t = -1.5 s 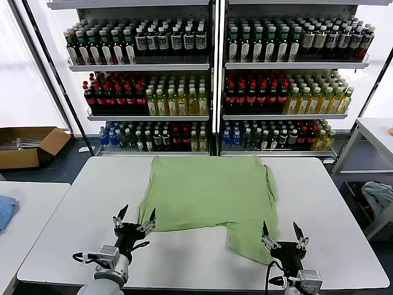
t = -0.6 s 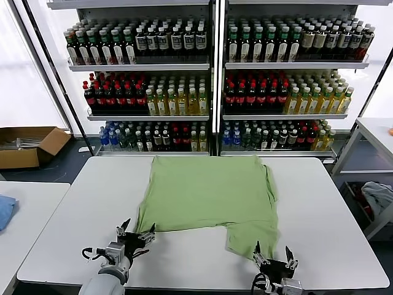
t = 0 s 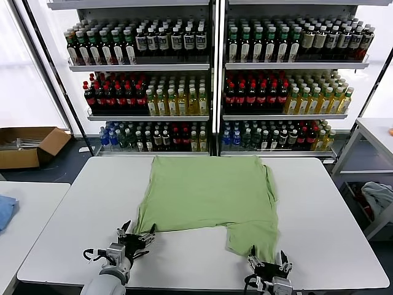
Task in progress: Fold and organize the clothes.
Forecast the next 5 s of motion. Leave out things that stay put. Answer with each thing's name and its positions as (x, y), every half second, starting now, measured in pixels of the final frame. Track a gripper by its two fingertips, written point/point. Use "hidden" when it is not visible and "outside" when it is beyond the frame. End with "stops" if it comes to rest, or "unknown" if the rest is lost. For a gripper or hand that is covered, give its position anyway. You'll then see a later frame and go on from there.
green polo shirt: (212, 198) (213, 199) (213, 200) (213, 195) (212, 187) (212, 182) stops
robot's left gripper: (130, 223)/(153, 227) (137, 227)/(153, 229) (147, 232)/(150, 232) (147, 224)/(149, 224) (149, 199)/(150, 199) (154, 181)/(156, 181) (159, 175)/(160, 175) (155, 173)/(161, 173) (145, 177)/(165, 178) (143, 186)/(165, 187) (144, 185)/(165, 187)
robot's right gripper: (282, 253)/(255, 247) (277, 254)/(258, 250) (268, 254)/(265, 253) (272, 233)/(270, 233) (272, 206)/(270, 205) (265, 185)/(264, 185) (260, 174)/(258, 175) (263, 173)/(251, 172) (276, 177)/(254, 173) (292, 195)/(268, 190) (292, 200)/(268, 196)

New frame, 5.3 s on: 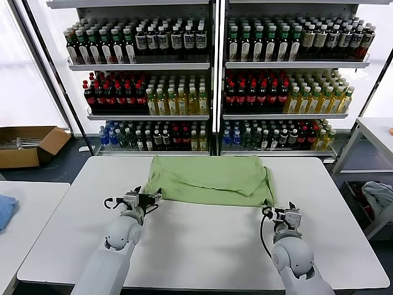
green polo shirt: (211, 180) (211, 181) (212, 182) (212, 191) (213, 215) (213, 222) stops
robot's left gripper: (141, 187)/(160, 188) (149, 192)/(156, 193) (152, 198)/(154, 198) (147, 204)/(148, 205) (146, 228)/(148, 228) (143, 231)/(155, 233) (138, 201)/(163, 206) (142, 177)/(163, 181) (138, 176)/(158, 180) (137, 183)/(157, 187) (138, 190)/(157, 193)
robot's right gripper: (289, 204)/(268, 200) (277, 204)/(268, 203) (274, 206)/(273, 206) (282, 208)/(280, 208) (287, 248)/(285, 247) (308, 247)/(292, 243) (313, 197)/(285, 196) (288, 155)/(265, 156) (270, 155)/(250, 157) (258, 163)/(239, 165) (256, 171)/(238, 172)

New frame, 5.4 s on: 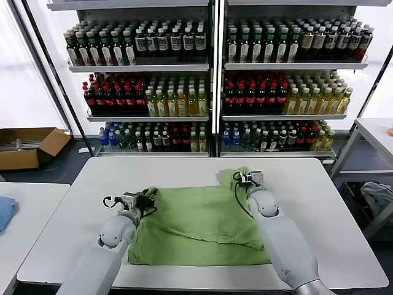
green polo shirt: (212, 223) (212, 223) (211, 222) (210, 224) (209, 231) (210, 236) (211, 238) stops
robot's left gripper: (147, 195)/(156, 197) (150, 196)/(152, 196) (153, 189)/(154, 189) (150, 182)/(152, 182) (149, 192)/(150, 193) (149, 213)/(150, 213) (149, 220)/(150, 220) (145, 211)/(158, 214) (131, 215)/(155, 218) (132, 226)/(151, 226) (141, 232)/(146, 232)
robot's right gripper: (252, 175)/(242, 176) (248, 176)/(246, 176) (249, 165)/(248, 165) (254, 170)/(253, 170) (258, 188)/(257, 188) (270, 213)/(268, 213) (276, 230)/(274, 230) (290, 226)/(276, 224) (305, 210)/(277, 207) (303, 205)/(274, 202) (307, 205)/(278, 202)

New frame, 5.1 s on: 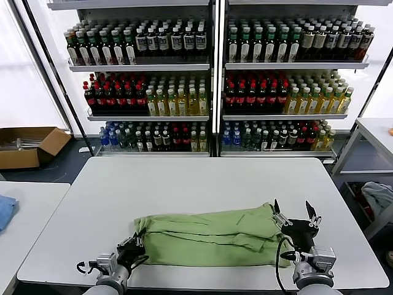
green polo shirt: (213, 238) (171, 230) (129, 221) (119, 220) (129, 222) (132, 222) stops
robot's left gripper: (142, 232)/(145, 231) (107, 212)/(108, 212) (39, 183)/(41, 183) (113, 193)/(114, 194) (154, 204)/(156, 204) (161, 211)/(172, 215) (143, 187)/(166, 191) (97, 197)/(120, 197) (93, 211)/(115, 210) (101, 216)/(115, 215) (109, 218)/(111, 217)
robot's right gripper: (308, 204)/(279, 201) (311, 200)/(281, 197) (313, 200)/(283, 196) (319, 205)/(288, 200) (320, 213)/(288, 208) (319, 214)/(287, 209) (310, 213)/(280, 209) (306, 209)/(276, 206) (302, 211)/(273, 207) (302, 213)/(273, 210) (305, 212)/(275, 209)

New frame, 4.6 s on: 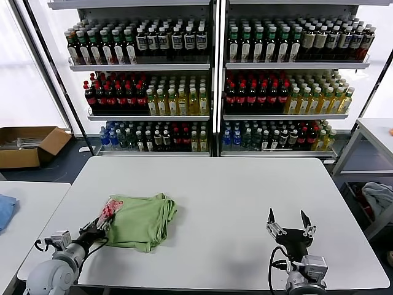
green polo shirt: (134, 222) (132, 221) (66, 203) (90, 202) (157, 210) (172, 216) (172, 216) (172, 216) (172, 216) (198, 213) (224, 211)
robot's left gripper: (103, 217)/(114, 216) (108, 217)/(110, 217) (49, 192)/(51, 192) (78, 181)/(80, 181) (167, 204)/(169, 204) (200, 201)/(214, 206) (169, 185)/(192, 191) (135, 183)/(159, 186) (128, 184)/(151, 185) (126, 185)/(150, 186) (129, 183)/(153, 184)
robot's right gripper: (303, 213)/(273, 210) (306, 211)/(276, 208) (303, 209)/(273, 206) (309, 213)/(279, 209) (320, 224)/(289, 219) (313, 226)/(283, 221) (268, 216)/(243, 212) (226, 214)/(204, 212) (212, 215)/(197, 214) (207, 216)/(204, 216) (236, 210)/(235, 210)

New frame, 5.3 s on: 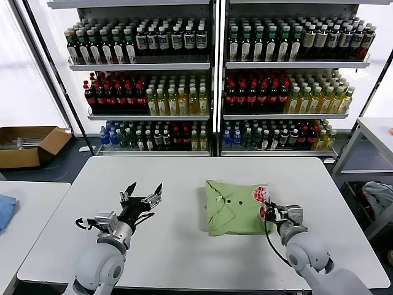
robot's left gripper: (135, 184)/(159, 185) (139, 187)/(163, 188) (140, 191)/(164, 192) (139, 193)/(163, 194) (139, 194)/(163, 195) (139, 192)/(163, 194) (141, 192)/(166, 194) (145, 195)/(170, 198) (147, 199)/(172, 202) stops
robot's right gripper: (265, 204)/(264, 204) (275, 200)/(261, 202) (261, 185)/(237, 189) (245, 183)/(223, 188) (243, 193)/(222, 196) (243, 191)/(221, 193) (273, 186)/(249, 184) (291, 209)/(265, 206) (272, 223)/(250, 217) (272, 229)/(251, 222) (279, 221)/(257, 214)

